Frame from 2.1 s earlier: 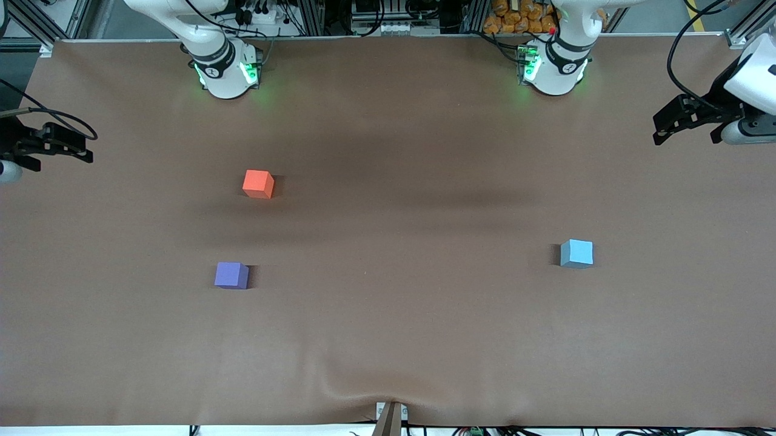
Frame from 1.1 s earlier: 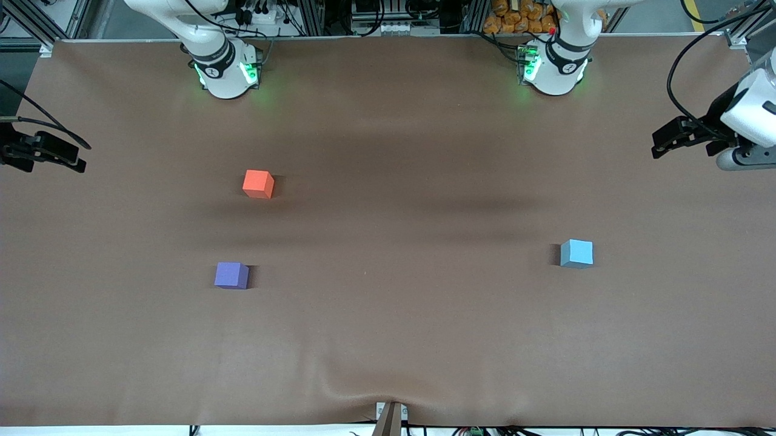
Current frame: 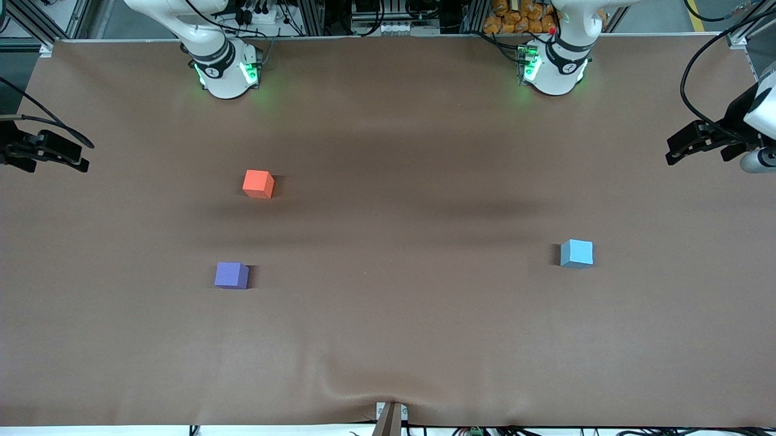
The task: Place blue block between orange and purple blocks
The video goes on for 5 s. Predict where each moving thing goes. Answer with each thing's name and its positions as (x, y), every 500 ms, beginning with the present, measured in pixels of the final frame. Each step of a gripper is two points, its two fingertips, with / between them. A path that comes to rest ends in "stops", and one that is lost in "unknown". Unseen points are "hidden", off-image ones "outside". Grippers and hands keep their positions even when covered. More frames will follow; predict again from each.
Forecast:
robot's left gripper: (670, 161)/(721, 157) (671, 164)/(722, 160) (667, 165)/(717, 162) (665, 165)/(715, 162) (663, 166)/(714, 163) (660, 168)/(709, 165) (654, 173)/(703, 171) (637, 188)/(682, 186) (617, 200)/(658, 198) (602, 212)/(641, 210) (589, 224)/(625, 223)

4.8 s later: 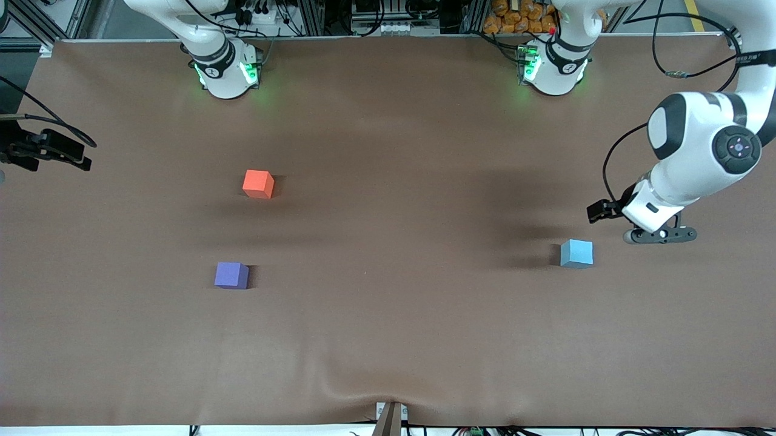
light blue block: (577, 253) (577, 253) (577, 253) (577, 253) (577, 253) (577, 253) (545, 250) (474, 234) hidden hidden hidden
robot's left gripper: (592, 220)/(628, 219) (583, 232)/(618, 230) (575, 238)/(609, 239) (570, 244)/(602, 244) (565, 248)/(597, 252) (565, 253)/(592, 258) (543, 251)/(563, 257) (467, 231)/(487, 241) (395, 215)/(414, 224) (343, 199)/(361, 207) (338, 217)/(356, 222)

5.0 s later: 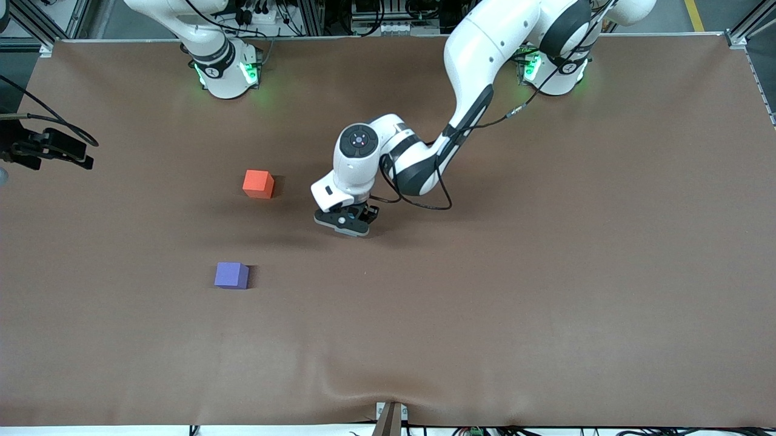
robot's left gripper: (338, 217)/(356, 222) (338, 221)/(359, 222) (324, 225)/(358, 225) (412, 247)/(454, 239) (556, 231)/(604, 224) (665, 208)/(716, 204) (674, 189)/(724, 185) (662, 172)/(712, 170) (659, 171)/(709, 169) (659, 171)/(710, 169) (648, 169)/(698, 168)
robot's right gripper: (41, 165)/(90, 164) (42, 165)/(91, 164) (43, 165)/(91, 164) (54, 167)/(102, 164) (139, 172)/(185, 159) (176, 169)/(221, 152) (217, 165)/(259, 145) (276, 210)/(310, 191) (281, 224)/(316, 212) (312, 224)/(344, 215) (329, 222)/(360, 216)

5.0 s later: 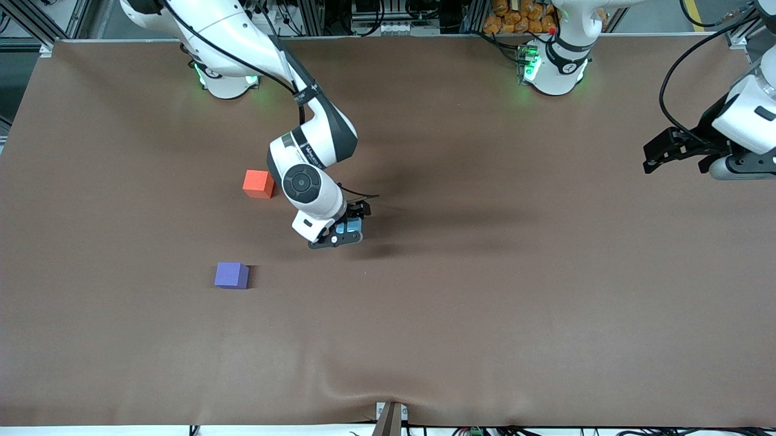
light blue block: (348, 225) (348, 225) (348, 225) (344, 231) (298, 230) (227, 231) (243, 231) (244, 230) (238, 234) (241, 233) (248, 230)
robot's right gripper: (329, 222)/(360, 216) (329, 228)/(360, 223) (332, 227)/(361, 224) (336, 233)/(355, 232) (293, 230)/(313, 231) (216, 232)/(235, 233) (232, 233)/(250, 232) (235, 231)/(252, 231) (227, 234)/(244, 235) (230, 233)/(247, 234) (239, 231)/(256, 232)

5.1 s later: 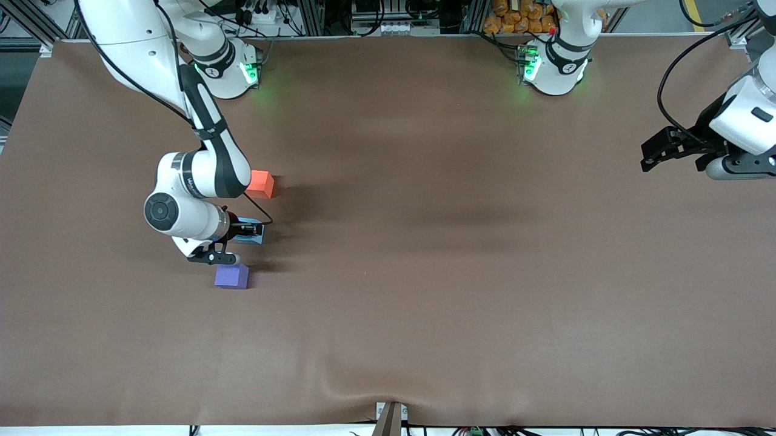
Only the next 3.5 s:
robot's left gripper: (645, 168)/(695, 167) (645, 168)/(695, 167) (645, 168)/(695, 167) (646, 168)/(696, 167) (648, 168)/(698, 167) (649, 162)/(699, 161) (654, 152)/(706, 150) (658, 151)/(711, 149)
robot's right gripper: (239, 231)/(256, 232) (238, 231)/(254, 232) (234, 231)/(250, 232) (225, 228)/(255, 229) (210, 226)/(240, 229) (177, 210)/(209, 213) (105, 163)/(146, 162) (36, 131)/(84, 130)

